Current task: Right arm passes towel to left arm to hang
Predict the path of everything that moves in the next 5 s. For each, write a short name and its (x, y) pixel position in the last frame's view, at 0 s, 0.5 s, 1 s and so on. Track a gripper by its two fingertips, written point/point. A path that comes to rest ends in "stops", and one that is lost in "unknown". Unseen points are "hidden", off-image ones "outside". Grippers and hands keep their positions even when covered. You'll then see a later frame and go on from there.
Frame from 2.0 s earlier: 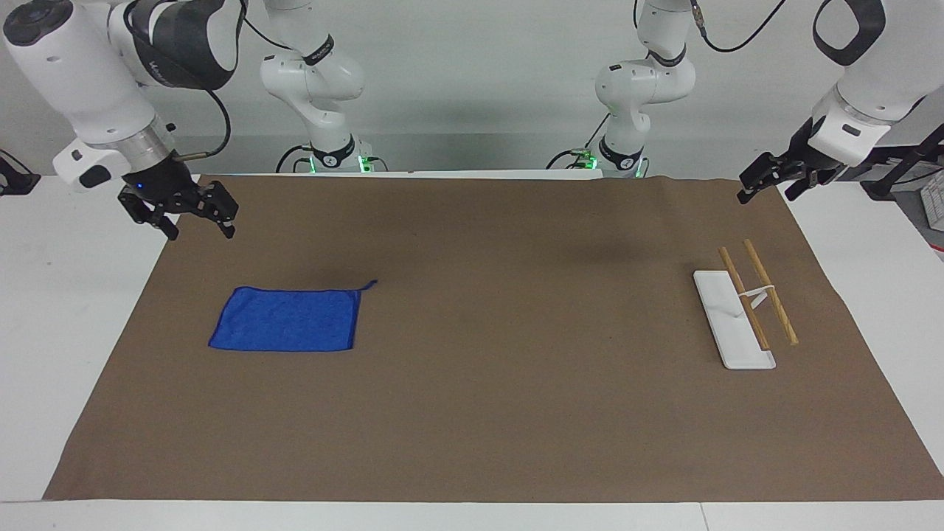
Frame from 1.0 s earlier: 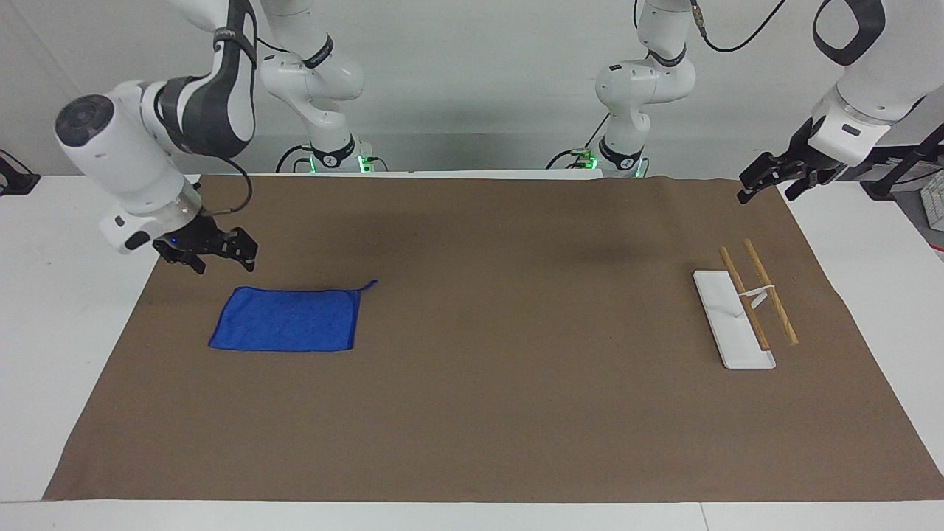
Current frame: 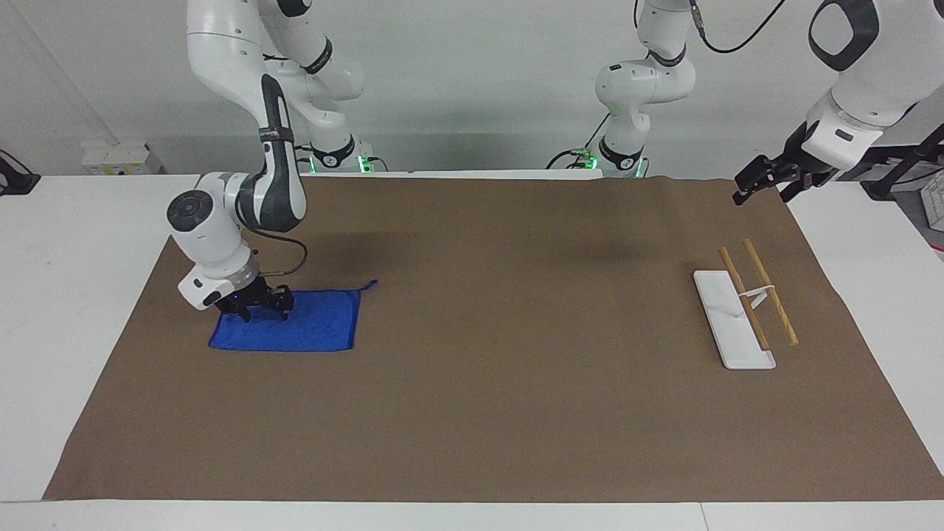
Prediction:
blue towel: (288, 319) (288, 319) (289, 321) (290, 321) (306, 308) (382, 276) (471, 245) (549, 234) (571, 230) stops
robot's left gripper: (740, 201)/(784, 198) (739, 201)/(783, 197) (739, 200)/(783, 197) (739, 200)/(784, 197) (741, 201)/(785, 196) (736, 209)/(764, 190) (720, 226)/(719, 195) (684, 232)/(667, 198) (645, 243)/(624, 209) (616, 257)/(597, 224) (604, 265)/(592, 244)
robot's right gripper: (250, 319)/(285, 317) (250, 320)/(280, 317) (257, 319)/(274, 318) (264, 318)/(266, 318) (276, 292)/(277, 293) (367, 259)/(368, 261) (458, 222)/(458, 224) (541, 206)/(542, 208) (566, 201)/(566, 203) (569, 199)/(569, 201) (575, 195)/(575, 197)

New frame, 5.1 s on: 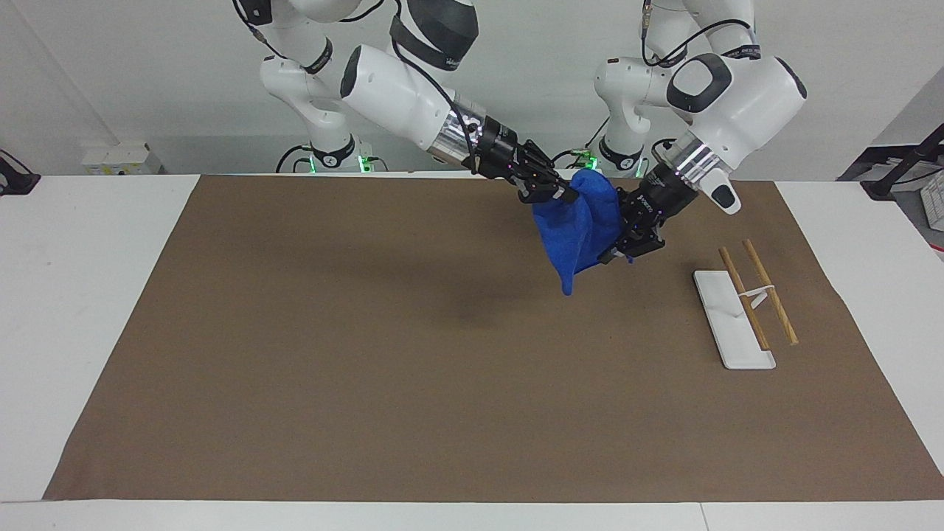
blue towel: (578, 227) (582, 229) (589, 232) (612, 245) (651, 264) (726, 290) (727, 300) (731, 307) (734, 306) (766, 302) (783, 299)
robot's left gripper: (603, 263)/(594, 248) (599, 257)/(599, 256) (604, 255)/(604, 255) (639, 257)/(638, 257) (677, 264)/(676, 263) (745, 285)/(744, 284) (759, 299)/(758, 298) (757, 304)/(756, 303) (765, 303)/(764, 302) (806, 296)/(806, 296) (836, 293)/(834, 292)
robot's right gripper: (575, 195)/(575, 197) (575, 195)/(575, 197) (572, 186)/(576, 204) (566, 175)/(573, 208) (524, 214)/(553, 227) (372, 249)/(415, 252) (227, 250)/(273, 250) (190, 239)/(240, 241) (202, 232)/(253, 233) (201, 232)/(252, 233) (193, 230)/(244, 232)

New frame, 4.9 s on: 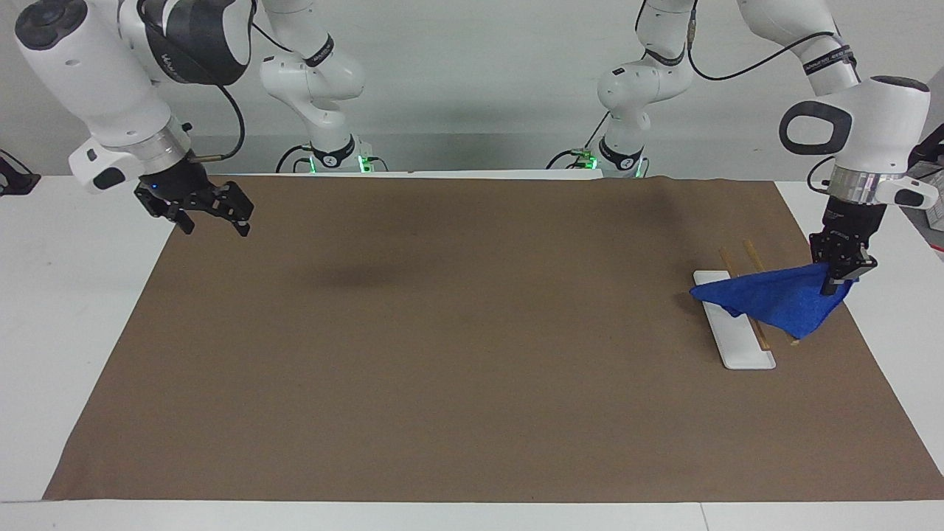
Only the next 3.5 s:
blue towel: (782, 298) (787, 302) (775, 306) (762, 309) stops
robot's left gripper: (830, 293)/(829, 293) (846, 302)/(845, 302) (829, 306)/(827, 304) (832, 308)/(821, 298) (861, 298)/(838, 270) (866, 263)/(866, 231) (792, 205)/(831, 188) (748, 191)/(795, 187)

